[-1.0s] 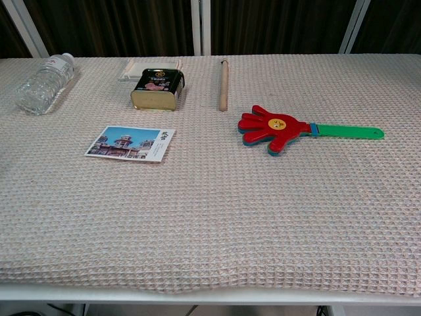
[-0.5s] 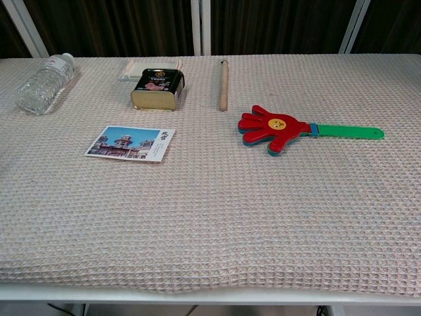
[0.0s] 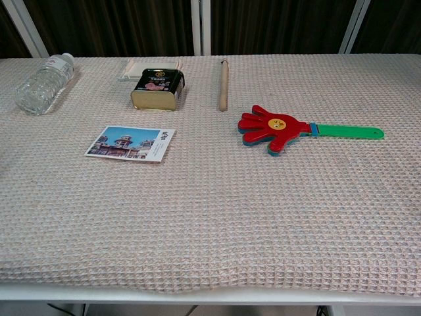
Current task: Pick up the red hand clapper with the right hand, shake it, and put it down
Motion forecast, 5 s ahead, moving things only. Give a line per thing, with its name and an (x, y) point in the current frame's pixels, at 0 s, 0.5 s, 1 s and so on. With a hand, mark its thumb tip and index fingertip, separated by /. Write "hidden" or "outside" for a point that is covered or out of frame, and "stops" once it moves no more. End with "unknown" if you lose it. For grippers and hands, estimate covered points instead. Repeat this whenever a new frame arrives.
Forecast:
red hand clapper with green handle: (304, 130) (304, 130) (304, 130) (304, 130) (304, 130) (302, 127) (300, 118) (302, 102) (307, 52) (388, 3) (339, 23)
right robot hand: outside (385, 131)/(362, 71) (316, 141)/(301, 101) (312, 140)/(301, 113) (305, 138)/(298, 119) (301, 133)/(297, 119) (300, 124)/(297, 110) (303, 108)/(300, 94) (305, 61)/(306, 45) (360, 16)/(370, 1) (339, 34)/(337, 16)

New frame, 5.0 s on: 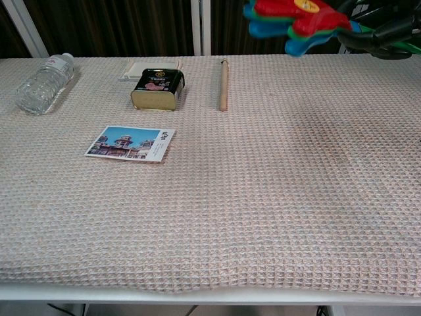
red hand clapper with green handle: (339, 23) (342, 58) (355, 1) hidden (350, 49) (335, 1) hidden (351, 36) (335, 64) (320, 95) (314, 126)
right robot hand: (339, 34)/(337, 16) (350, 61)/(351, 18) (353, 3)/(352, 0) outside (358, 52)/(354, 28) (365, 1)/(362, 0) outside (353, 43)/(349, 21) (336, 72)/(332, 53) (319, 104)/(318, 88) (316, 135)/(311, 118)

